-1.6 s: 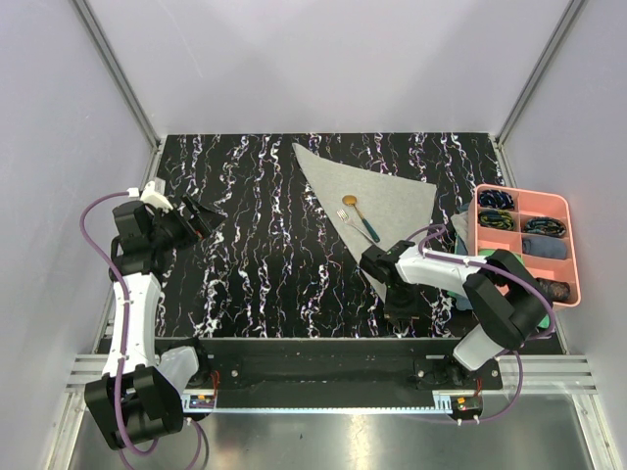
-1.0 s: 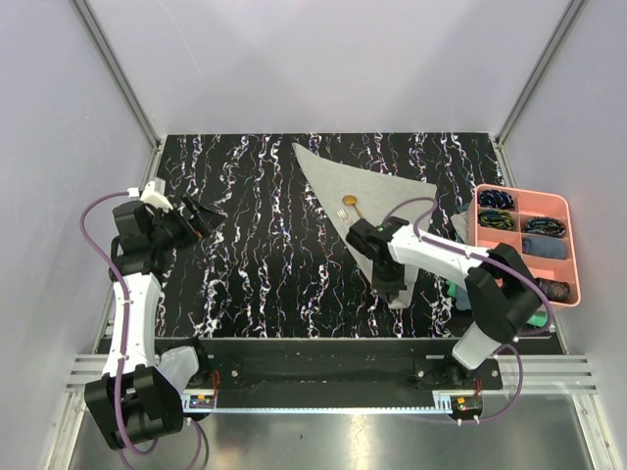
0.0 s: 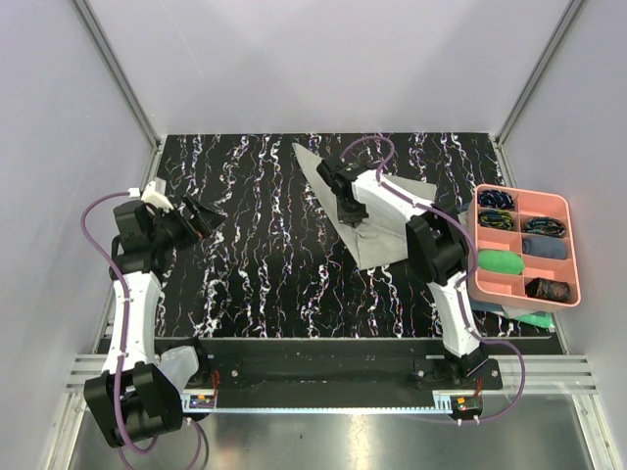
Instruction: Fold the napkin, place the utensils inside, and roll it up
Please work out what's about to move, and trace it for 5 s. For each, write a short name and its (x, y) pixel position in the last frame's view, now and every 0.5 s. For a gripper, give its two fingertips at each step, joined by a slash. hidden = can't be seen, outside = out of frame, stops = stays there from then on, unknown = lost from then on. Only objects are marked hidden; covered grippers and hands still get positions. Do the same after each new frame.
robot's right gripper: (356, 225)/(356, 225) (343, 217)/(343, 217) (337, 213)/(337, 213) (334, 212)/(334, 212) (330, 209)/(330, 209) (328, 208)/(328, 208) (327, 190)/(343, 189) (332, 237)/(343, 234) (337, 234)/(344, 232) (338, 234)/(343, 232) (342, 235)/(342, 235)

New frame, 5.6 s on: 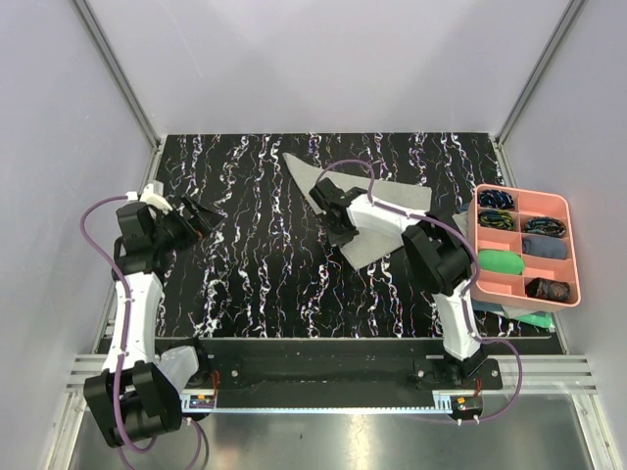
gray cloth napkin: (364, 210) (346, 244) (343, 254) (343, 255) (343, 255) (343, 255) (347, 256) (355, 261) (362, 262) (367, 262) (368, 262)
robot's left gripper: (201, 232)/(223, 217) (230, 235)/(246, 220) (243, 228)/(251, 217) (247, 217)/(253, 209) (249, 213)/(253, 207) (255, 211)/(255, 211) (266, 194)/(266, 194) (326, 219)/(326, 219) (368, 262)/(368, 262) (374, 295)/(374, 295) (365, 305)/(365, 305)
robot's right gripper: (340, 246)/(340, 246) (332, 286)/(332, 286) (327, 300)/(332, 299) (320, 300)/(330, 297) (319, 300)/(329, 296) (318, 300)/(329, 296) (333, 275)/(347, 273) (365, 253)/(381, 255) (370, 254)/(387, 257) (376, 251)/(394, 254) (376, 252)/(394, 256)

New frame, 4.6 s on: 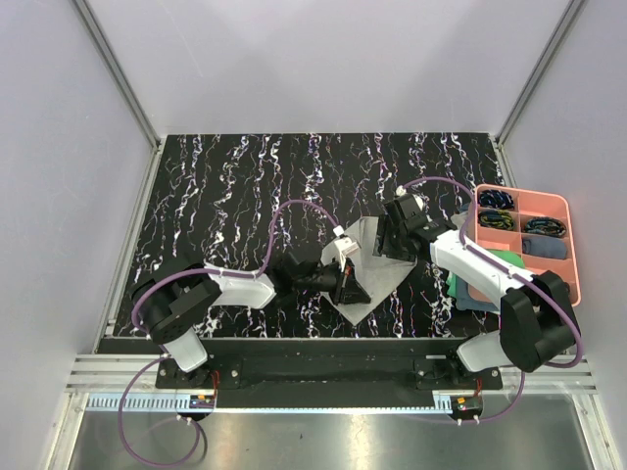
robot's left gripper: (371, 299)/(371, 299) (363, 306)/(364, 307) (331, 267)/(351, 278) (313, 255)/(332, 259) (326, 274)/(344, 276) (312, 269)/(330, 269) (308, 264)/(329, 264) (295, 260)/(314, 258) (299, 266)/(308, 265) (303, 265)/(303, 265) (303, 263)/(303, 263)
robot's right gripper: (376, 252)/(394, 255) (375, 253)/(394, 256) (371, 268)/(389, 271) (366, 273)/(383, 276) (366, 274)/(382, 277) (365, 274)/(382, 277) (355, 283)/(371, 284) (338, 288)/(354, 286) (337, 289)/(353, 287) (324, 284)/(341, 277) (306, 292)/(321, 279)

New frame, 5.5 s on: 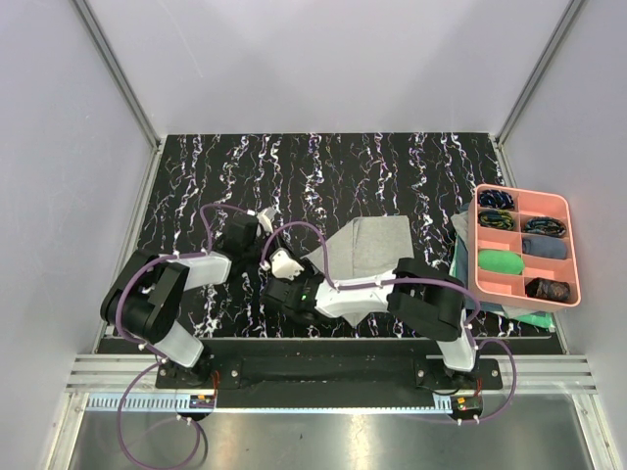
gray cloth napkin: (361, 262) (360, 262) (360, 262) (355, 267) (350, 272) stops
robot's left gripper: (302, 262)/(302, 262) (301, 260)/(301, 260) (300, 260)/(300, 260) (291, 258)/(303, 251) (269, 253)/(288, 246) (267, 268)/(287, 263) (273, 270)/(291, 264) stops
robot's right gripper: (310, 286)/(323, 274) (321, 289)/(334, 279) (329, 289)/(331, 287) (327, 295)/(327, 295) (317, 301)/(317, 301) (319, 300)/(319, 300) (314, 297)/(325, 292) (327, 305)/(336, 303) (332, 305)/(339, 304) (331, 304)/(335, 303) (334, 301)/(334, 301)

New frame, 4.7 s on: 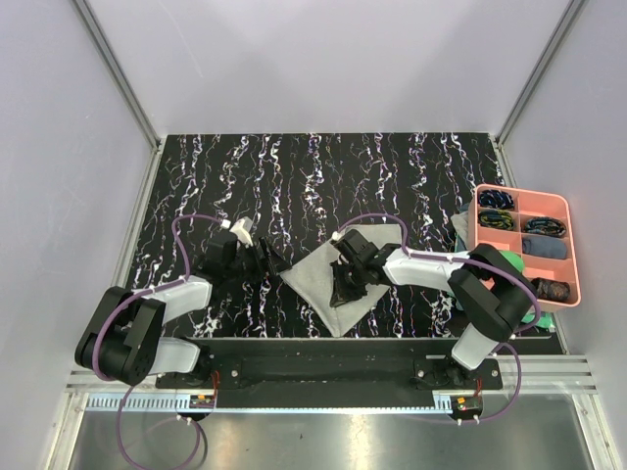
robot's left gripper: (273, 271)/(290, 265) (272, 271)/(290, 266) (275, 271)/(292, 267) (281, 275)/(293, 272) (290, 276)/(292, 275) (294, 269)/(294, 269) (295, 269)/(295, 269) (294, 268)/(294, 268) (288, 266)/(295, 262) (273, 266)/(289, 259) (266, 269)/(283, 265)
robot's right gripper: (333, 304)/(333, 304) (337, 298)/(337, 298) (341, 293)/(341, 293) (342, 293)/(342, 293) (333, 290)/(345, 285) (292, 295)/(309, 281) (298, 295)/(313, 282) (309, 297)/(317, 291) (316, 298)/(316, 298) (311, 297)/(311, 297) (310, 292)/(310, 292)

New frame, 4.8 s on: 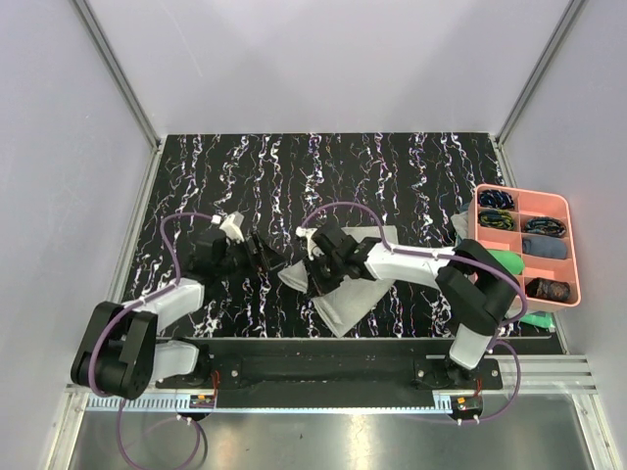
robot's left gripper: (266, 264)/(284, 258) (273, 279)/(289, 275) (300, 280)/(312, 277) (307, 271)/(318, 266) (292, 260)/(309, 259) (284, 262)/(301, 264) (293, 260)/(304, 261) (302, 264)/(305, 265) stops
robot's right gripper: (310, 295)/(310, 295) (314, 295)/(314, 295) (312, 295)/(312, 295) (311, 295)/(311, 295) (311, 295)/(311, 295) (311, 295)/(311, 295) (311, 295)/(311, 295) (311, 295)/(311, 295) (314, 292)/(320, 291) (311, 310)/(328, 296) (321, 316)/(331, 307)

